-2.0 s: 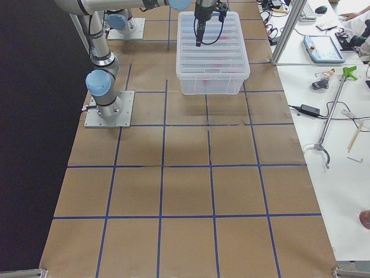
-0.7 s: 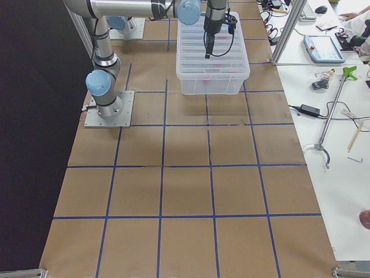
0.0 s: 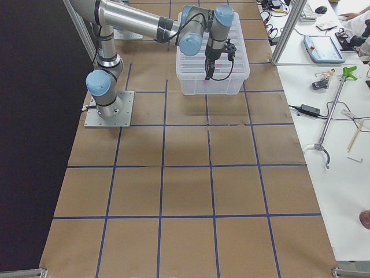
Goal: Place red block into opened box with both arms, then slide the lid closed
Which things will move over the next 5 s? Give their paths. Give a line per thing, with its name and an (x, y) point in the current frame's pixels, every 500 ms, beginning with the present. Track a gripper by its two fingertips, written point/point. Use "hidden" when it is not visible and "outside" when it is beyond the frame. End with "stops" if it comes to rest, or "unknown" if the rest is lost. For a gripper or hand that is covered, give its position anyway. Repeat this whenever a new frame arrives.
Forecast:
clear ribbed plastic lid: (211, 43) (211, 43) (211, 43) (212, 51) (213, 59) (213, 65) (213, 69) stops
robot's left gripper: outside outside outside outside outside outside (206, 10)/(194, 9) (210, 19)/(199, 18) (208, 24)/(197, 22) (204, 23)/(200, 23) (205, 12)/(201, 11)
robot's right gripper: (207, 66)/(207, 79) (206, 69)/(206, 82) (205, 73)/(205, 86) (205, 80)/(205, 92) (206, 93)/(206, 106) (206, 103)/(206, 117) (205, 107)/(204, 120) (210, 88)/(209, 102) (211, 60)/(208, 72) (210, 43)/(206, 55) (210, 41)/(205, 53)

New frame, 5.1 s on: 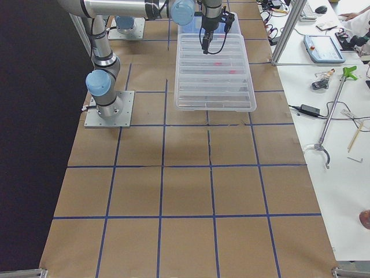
robot's left gripper: (206, 10)/(201, 10) (210, 6)/(205, 7) (210, 25)/(206, 26) (207, 37)/(202, 37) (207, 43)/(202, 43) (210, 40)/(201, 41) (214, 24)/(201, 25) (213, 8)/(199, 10) outside/(198, 4) outside outside
robot's right gripper: (210, 41)/(205, 53) (210, 41)/(205, 54) (209, 42)/(205, 54) (209, 42)/(205, 54) (210, 42)/(205, 54) (210, 42)/(206, 55) (211, 47)/(208, 60) (213, 85)/(211, 100) (209, 120)/(208, 136) (204, 120)/(203, 136) (206, 110)/(206, 125)

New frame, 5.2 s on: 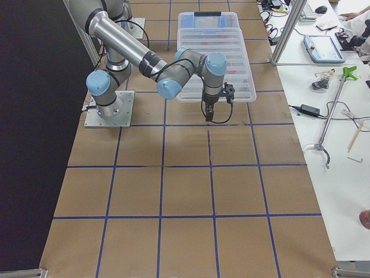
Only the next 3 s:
clear ribbed plastic lid: (214, 64) (213, 54) (213, 48) (212, 44) stops
robot's right gripper: (207, 105)/(208, 120) (210, 93)/(211, 107) (210, 82)/(211, 95) (212, 76)/(213, 89) (217, 61)/(217, 74) (210, 38)/(207, 50) (206, 36)/(203, 48)

